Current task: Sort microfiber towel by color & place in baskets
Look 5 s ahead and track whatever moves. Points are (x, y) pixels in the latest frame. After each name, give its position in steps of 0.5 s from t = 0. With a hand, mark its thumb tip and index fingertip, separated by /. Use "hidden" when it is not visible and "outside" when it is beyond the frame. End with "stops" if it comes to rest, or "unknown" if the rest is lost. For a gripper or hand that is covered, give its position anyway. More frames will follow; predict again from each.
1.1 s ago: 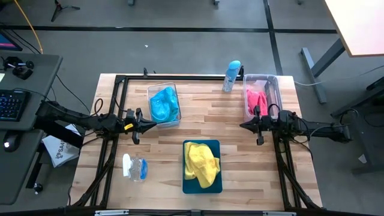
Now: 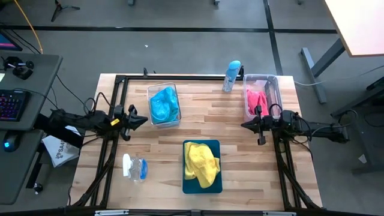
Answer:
human hand: outside outside outside outside (8, 156)/(23, 142) (6, 149)/(18, 133) (1, 145)/(13, 133) (0, 143)/(8, 131) stops

